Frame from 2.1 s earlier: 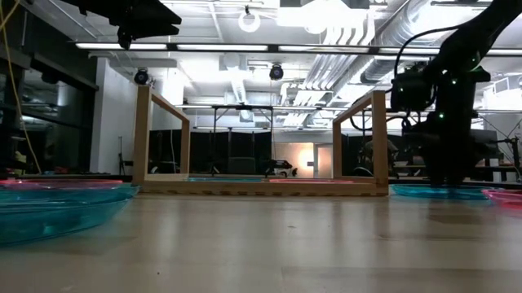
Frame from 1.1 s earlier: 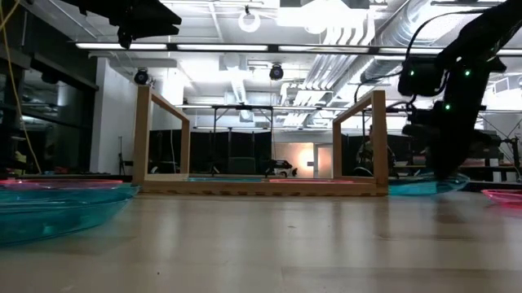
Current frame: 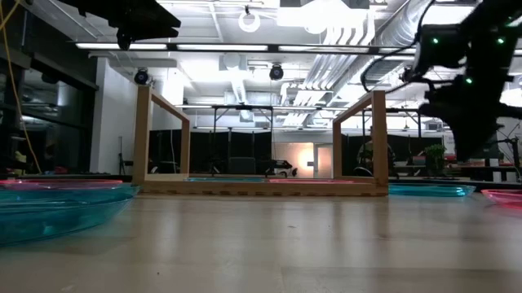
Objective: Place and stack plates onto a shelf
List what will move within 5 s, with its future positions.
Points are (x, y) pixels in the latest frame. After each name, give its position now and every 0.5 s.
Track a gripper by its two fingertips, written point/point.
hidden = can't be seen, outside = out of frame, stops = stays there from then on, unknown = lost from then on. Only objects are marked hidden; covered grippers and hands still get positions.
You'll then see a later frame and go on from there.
teal plastic plate: (427, 190) (427, 190) (427, 190) (427, 190) (427, 190) (423, 190) (417, 173) (416, 188) stops
robot's right gripper: (463, 160)/(463, 160) (464, 169)/(469, 169) (447, 171)/(466, 170) (446, 182)/(463, 180) (445, 195)/(459, 194) (446, 190)/(447, 190) (439, 156)/(439, 156) (432, 121)/(432, 121) (461, 174)/(464, 174) (434, 189)/(456, 194) (440, 189)/(450, 192)

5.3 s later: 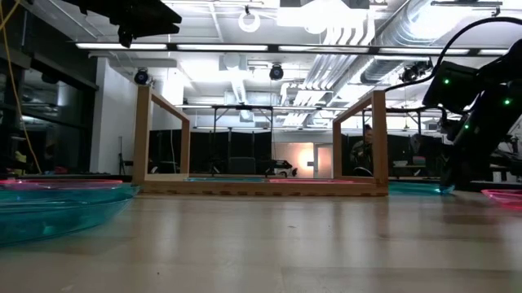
teal plastic plate: (411, 189) (399, 171) (400, 133) (351, 97) (291, 79) (251, 122) (238, 144) (232, 154) (229, 169) (228, 178) (228, 178)
robot's left gripper: (180, 30)/(182, 22) (180, 30)/(182, 22) (179, 31)/(181, 23) (180, 29)/(181, 20) (180, 25)/(182, 16) (182, 21)/(183, 13) (182, 21)/(183, 12) (182, 21)/(183, 12) (182, 19)/(183, 11) (183, 21)/(184, 12) (193, 29)/(195, 22)
robot's right gripper: (444, 190)/(444, 190) (421, 156)/(421, 156) (426, 114)/(426, 114) (401, 54)/(401, 54) (318, 70)/(318, 70) (275, 104)/(275, 104) (253, 118)/(253, 118) (255, 133)/(255, 133) (246, 131)/(255, 136) (256, 101)/(267, 106) (288, 60)/(290, 64)

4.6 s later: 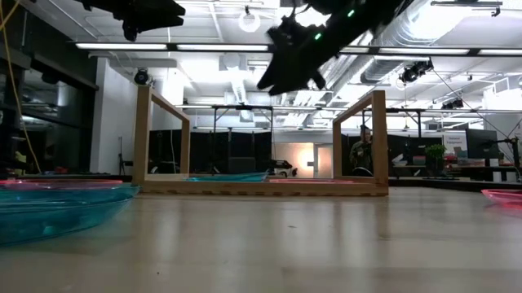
robot's left gripper: (184, 22)/(186, 13) (198, 29)/(200, 21) (200, 22)/(202, 13) (199, 29)/(201, 21) (199, 28)/(201, 19) (198, 30)/(200, 22) (199, 28)/(201, 20) (202, 35)/(204, 28) (166, 53)/(172, 48) (96, 121)/(104, 119) (89, 156)/(98, 155)
robot's right gripper: (260, 89)/(270, 94) (294, 59)/(295, 60) (265, 146)/(265, 146) (277, 161)/(277, 161) (268, 169)/(268, 169) (265, 168)/(265, 168) (306, 129)/(306, 129) (322, 37)/(322, 37) (349, 26)/(349, 26) stops

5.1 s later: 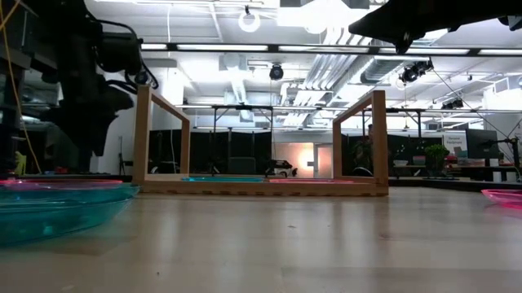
teal plastic plate: (223, 181) (223, 181) (229, 181) (231, 181) (231, 181) (231, 181) (231, 181) (231, 181) (231, 181) (233, 181) (235, 181)
pink plastic plate: (60, 186) (60, 186) (60, 186) (60, 186) (60, 186) (60, 186) (60, 186) (60, 186) (60, 186) (75, 176) (89, 166)
wooden shelf: (261, 163) (261, 163) (268, 163) (270, 163) (270, 163) (270, 163) (270, 163) (270, 163) (270, 163) (272, 163) (274, 163)
robot's left gripper: (89, 157)/(98, 156) (112, 156)/(121, 154) (132, 152)/(140, 148) (120, 139)/(128, 137) (95, 169)/(101, 170) (102, 176)/(103, 177) (106, 176)/(101, 176) (99, 180)/(92, 180) (98, 186)/(90, 186) (93, 187)/(88, 187) (106, 163)/(106, 163)
robot's right gripper: (349, 29)/(349, 29) (349, 32)/(349, 32) (349, 33)/(349, 33) (347, 37)/(347, 37) (347, 37)/(347, 37) (347, 38)/(347, 38) stops

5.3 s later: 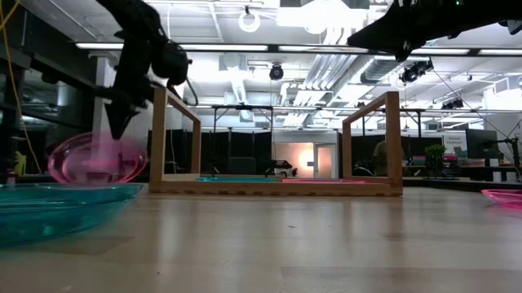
pink plastic plate: (98, 160) (120, 136) (181, 94) (270, 88) (316, 130) (321, 146) (326, 161) (326, 172) (325, 182) stops
robot's left gripper: (115, 138)/(115, 138) (127, 107)/(127, 107) (173, 67)/(173, 67) (249, 72)/(249, 72) (286, 115)/(286, 115) (293, 139)/(293, 139) (295, 146)/(296, 145) (291, 143)/(298, 141) (289, 122)/(295, 117) (248, 50)/(249, 40) (218, 25)/(216, 14)

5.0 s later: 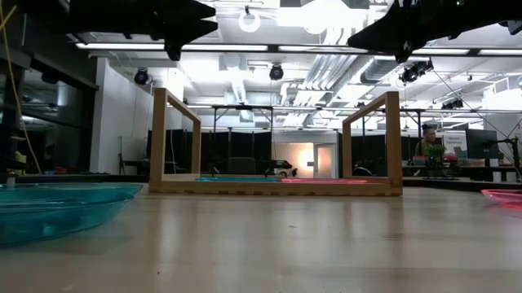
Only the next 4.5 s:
pink plastic plate: (517, 199) (517, 199) (517, 199) (517, 199) (517, 199) (517, 199) (518, 199) (478, 166) (409, 111) (342, 75)
robot's right gripper: (348, 44)/(348, 44) (348, 42)/(348, 42) (348, 42)/(348, 42) outside/(349, 3) (493, 114)/(497, 120) outside outside outside (467, 111)/(467, 111) (351, 41)/(351, 41)

